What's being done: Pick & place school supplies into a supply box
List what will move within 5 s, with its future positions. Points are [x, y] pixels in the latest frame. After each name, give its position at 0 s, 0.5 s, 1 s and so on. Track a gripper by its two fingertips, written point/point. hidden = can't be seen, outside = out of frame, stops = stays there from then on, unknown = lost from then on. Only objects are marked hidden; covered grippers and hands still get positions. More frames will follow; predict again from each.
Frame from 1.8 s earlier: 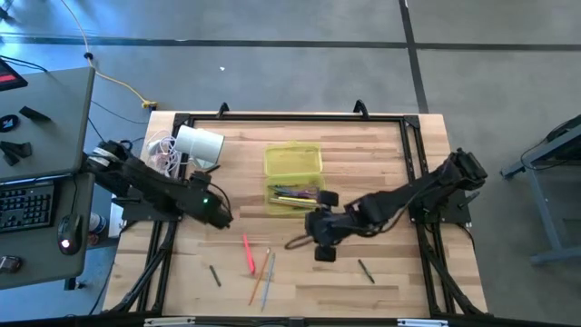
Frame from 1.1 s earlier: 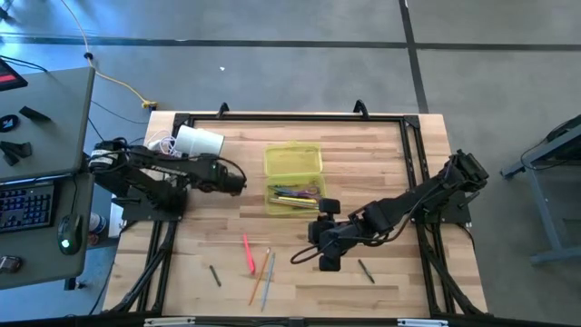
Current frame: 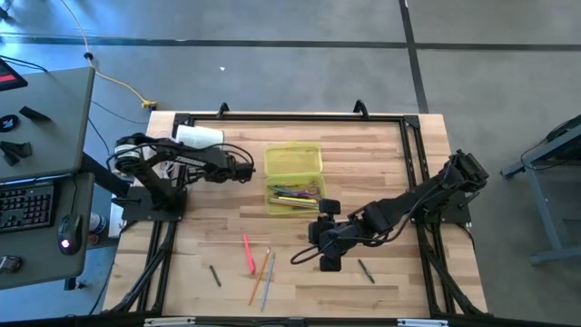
black pen: hidden hidden hidden [229, 201] [231, 200] [232, 198] [231, 197] [231, 195] [232, 195] [233, 195] [239, 195]
robot's left gripper: [212, 169]/[212, 169] [208, 165]/[208, 165] [210, 173]/[210, 173] [242, 186]/[242, 186] [236, 195]/[237, 196] [213, 188]/[216, 190] [227, 190]/[232, 195] [233, 192]/[239, 199] [232, 194]/[234, 196] stops
robot's right gripper: [311, 241]/[311, 232] [310, 241]/[310, 232] [310, 241]/[310, 232] [310, 241]/[310, 232] [317, 248]/[317, 239] stops

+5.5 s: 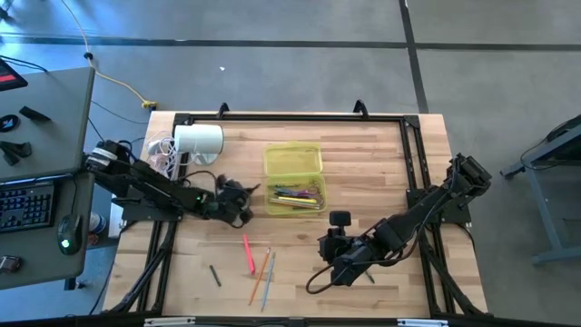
black pen: [247, 193] [282, 183] [300, 188] hidden hidden hidden hidden hidden hidden hidden hidden
robot's left gripper: [252, 190]/[254, 192] [289, 179]/[290, 182] [305, 186]/[307, 190] [308, 181]/[312, 191] [307, 182]/[310, 189] [305, 185]/[308, 192] [305, 187]/[307, 193] [302, 187]/[305, 193] stops
robot's right gripper: [320, 250]/[320, 241] [319, 249]/[319, 240] [327, 258]/[327, 249] [340, 264]/[341, 255] [369, 274]/[373, 267] [363, 268]/[367, 261] [367, 267]/[372, 261] [371, 274]/[372, 265] [376, 296]/[374, 287] [370, 283]/[368, 275] [366, 282]/[363, 274]

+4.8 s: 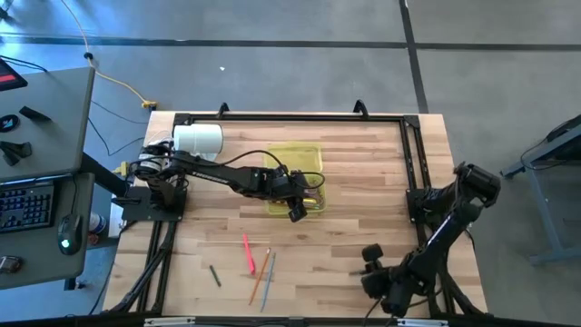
dark green crayon: [362, 272] hidden hidden hidden [315, 227] hidden hidden hidden hidden hidden [305, 188]
robot's left gripper: [303, 191]/[306, 197] [303, 191]/[306, 197] [303, 192]/[306, 199] [304, 194]/[306, 199] [283, 187]/[286, 194] [259, 178]/[263, 184] [245, 178]/[250, 184] [237, 225]/[242, 229] [255, 249]/[259, 254] [251, 261]/[255, 266] [249, 261]/[255, 264]
robot's right gripper: [366, 285]/[363, 276] [355, 265]/[353, 257] [350, 236]/[350, 228] [347, 235]/[347, 233] [318, 220]/[318, 220] [304, 191]/[304, 190] [303, 191]/[303, 190] [303, 190]/[304, 184] [288, 197]/[290, 189] [299, 248]/[297, 240] [303, 251]/[302, 243]

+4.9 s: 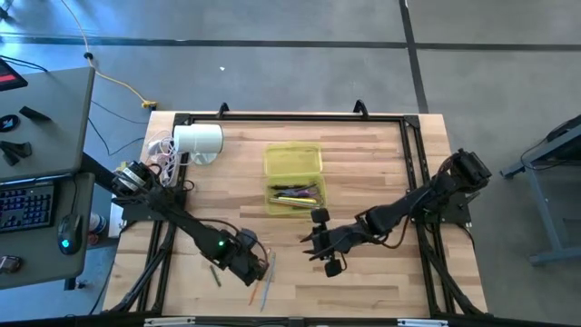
light blue pencil: [268, 282] [268, 282] [268, 282] [268, 282] [268, 282] [273, 281] [299, 279] [318, 276] [333, 276] [340, 278] [343, 281]
orange pencil: [260, 276] [260, 276] [260, 276] [260, 276] [260, 276] [266, 277] [288, 278] [294, 276] stops
robot's left gripper: [249, 261]/[254, 265] [243, 257]/[249, 260] [240, 255]/[245, 258] [242, 248]/[247, 252] [265, 249]/[270, 253] [268, 249]/[272, 254] [273, 250]/[277, 255] [279, 242]/[284, 246] stops
robot's right gripper: [303, 251]/[301, 243] [304, 252]/[302, 244] [304, 252]/[302, 244] [305, 254]/[303, 246] [306, 253]/[304, 245] [306, 253]/[305, 245] [307, 253]/[305, 245] [313, 234]/[315, 227] [321, 242]/[324, 237] [333, 247]/[337, 241] [343, 268]/[342, 260]

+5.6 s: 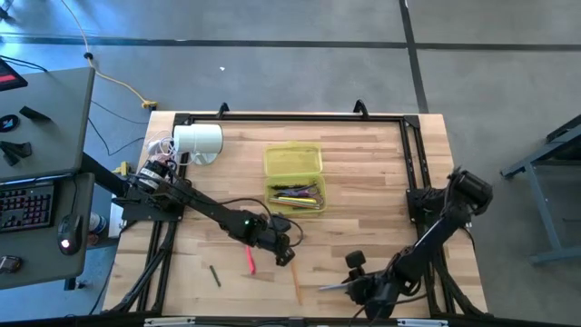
light blue pencil: [348, 284] [348, 284] [348, 284] [348, 284] [348, 284] [348, 284] [348, 284] hidden hidden [312, 213] [313, 213]
robot's left gripper: [285, 240]/[289, 245] [288, 241]/[292, 246] [288, 241]/[292, 246] [288, 241]/[292, 246] [287, 241]/[291, 246] [288, 241]/[292, 246] [288, 241]/[292, 246] [288, 241]/[292, 246] [286, 250]/[289, 255] [270, 243]/[273, 249] [266, 242]/[269, 248]
robot's right gripper: [346, 293]/[343, 285] [338, 290]/[336, 283] [331, 289]/[330, 282] [325, 289]/[324, 281] [327, 291]/[326, 283] [329, 291]/[329, 283] [325, 287]/[326, 280] [318, 280]/[318, 279] [305, 236]/[305, 236] [283, 189]/[283, 189] [298, 205]/[298, 205]

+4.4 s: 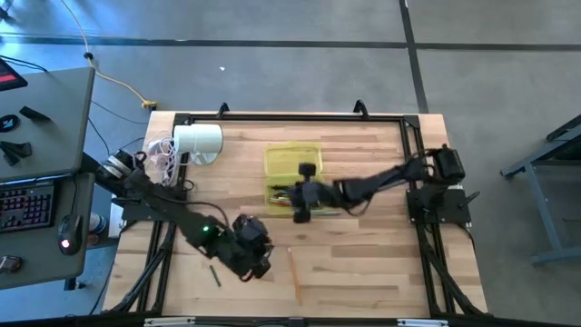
light blue pencil: [312, 213] [312, 213] [314, 213] [316, 213] [316, 213] [316, 213] [316, 212] [317, 213] [313, 217] [305, 220] [297, 192]
robot's right gripper: [285, 192]/[285, 192] [290, 203]/[290, 203] [332, 206]/[332, 206] [337, 201]/[337, 201] [342, 205]/[342, 200] [341, 214]/[340, 208] [342, 212]/[341, 207] [340, 213]/[339, 210] [340, 218]/[340, 218] [323, 224]/[323, 224] [320, 188]/[320, 188]

